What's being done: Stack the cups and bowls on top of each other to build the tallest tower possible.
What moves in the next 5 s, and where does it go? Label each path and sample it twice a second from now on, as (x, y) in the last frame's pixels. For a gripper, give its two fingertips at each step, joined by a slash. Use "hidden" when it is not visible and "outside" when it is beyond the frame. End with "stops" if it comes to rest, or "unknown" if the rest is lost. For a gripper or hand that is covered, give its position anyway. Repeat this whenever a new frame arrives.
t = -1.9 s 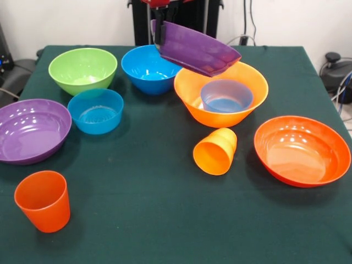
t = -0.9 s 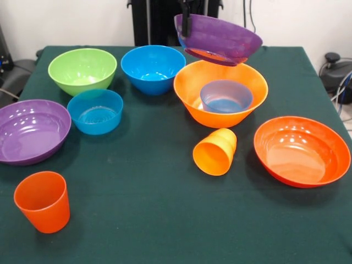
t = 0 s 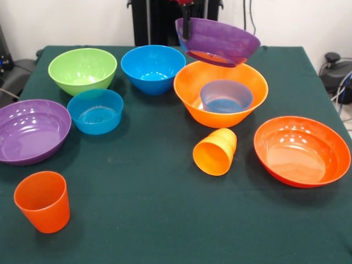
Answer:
shallow purple bowl: (217, 42) (227, 44) (226, 43) (226, 52) (229, 61) (228, 63) (226, 66) (226, 79) stops
large light orange bowl: (221, 94) (221, 94) (221, 94) (221, 94) (220, 85) (222, 86) (222, 88) (219, 90) stops
small translucent pale blue bowl: (226, 100) (226, 100) (226, 100) (226, 100) (224, 92) (225, 93) (227, 95) (224, 97) stops
gripper: (194, 37)/(194, 37) (204, 39)/(204, 39) (202, 38)/(202, 38) (202, 49)/(202, 49) (202, 56)/(202, 56) (203, 56)/(203, 56) (204, 53)/(192, 58) (203, 53)/(188, 57) (203, 53)/(188, 57) (202, 50)/(186, 54) (194, 39)/(176, 43)

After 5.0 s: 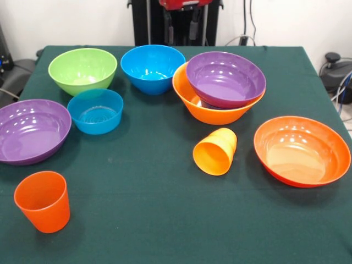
gripper: (194, 39)/(176, 43) (191, 41)/(173, 45) (180, 47)/(162, 50) (161, 47)/(142, 49) (156, 45)/(137, 48) (157, 46)/(138, 49) (154, 52)/(135, 55) (149, 53)/(129, 57) (141, 65)/(122, 70) (137, 74)/(118, 78) (128, 77)/(110, 81)

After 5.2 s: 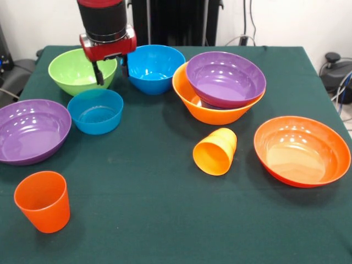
small translucent teal bowl: (96, 111) (96, 111) (96, 111) (96, 111) (96, 111) (96, 111) (95, 112) (95, 112) (94, 113) (90, 108) (86, 101)
shallow purple bowl: (27, 132) (27, 132) (27, 132) (27, 132) (27, 132) (27, 132) (26, 132) (26, 133) (25, 133) (21, 135) (18, 136)
gripper: (125, 79)/(107, 84) (125, 84)/(107, 89) (127, 94)/(110, 99) (130, 102)/(113, 107) (132, 103)/(115, 109) (132, 103)/(116, 109) (126, 106)/(121, 107) (124, 107)/(124, 107) (124, 108)/(124, 108) (119, 100)/(119, 100) (115, 88)/(115, 88)

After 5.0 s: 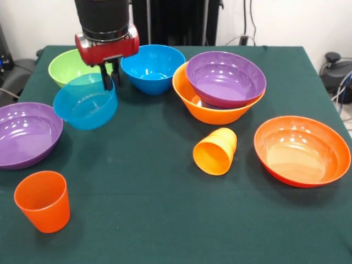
small translucent teal bowl: (86, 101) (80, 94) (87, 72) (100, 53) (112, 46) (132, 47) (149, 48) (161, 48) (166, 46) (170, 43) (182, 38)
gripper: (115, 88)/(115, 88) (112, 81)/(112, 81) (120, 60)/(120, 60) (131, 41)/(131, 41) (143, 36)/(143, 36) (161, 36)/(161, 36) (179, 38)/(179, 38) (188, 38)/(188, 38) (193, 37)/(193, 37) (197, 34)/(197, 34) (211, 29)/(211, 29)

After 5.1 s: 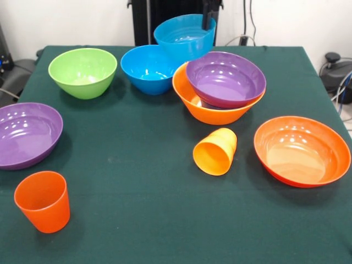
small translucent teal bowl: (185, 37) (197, 36) (193, 34) (192, 36) (202, 40) (203, 41) (202, 47) (204, 54) (206, 57) (207, 56) (210, 51)
gripper: (213, 29)/(213, 29) (224, 27)/(224, 27) (218, 26)/(218, 26) (217, 29)/(217, 29) (229, 33)/(229, 33) (228, 35)/(228, 35) (226, 42)/(226, 42) (229, 50)/(229, 50) (227, 51)/(227, 51) (229, 52)/(229, 52) (236, 46)/(236, 46)

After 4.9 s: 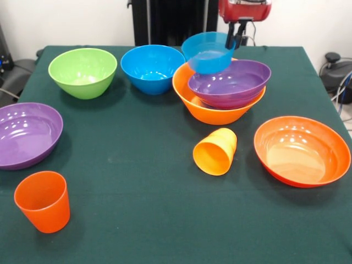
small translucent teal bowl: (209, 53) (213, 46) (218, 46) (218, 50) (217, 54) (222, 74) (222, 79) stops
gripper: (234, 49)/(234, 49) (241, 42)/(241, 42) (246, 42)/(246, 42) (246, 46)/(246, 46) (244, 51)/(244, 51) (250, 52)/(239, 52) (252, 52)/(234, 51) (244, 52)/(226, 51) (241, 50)/(222, 48) stops

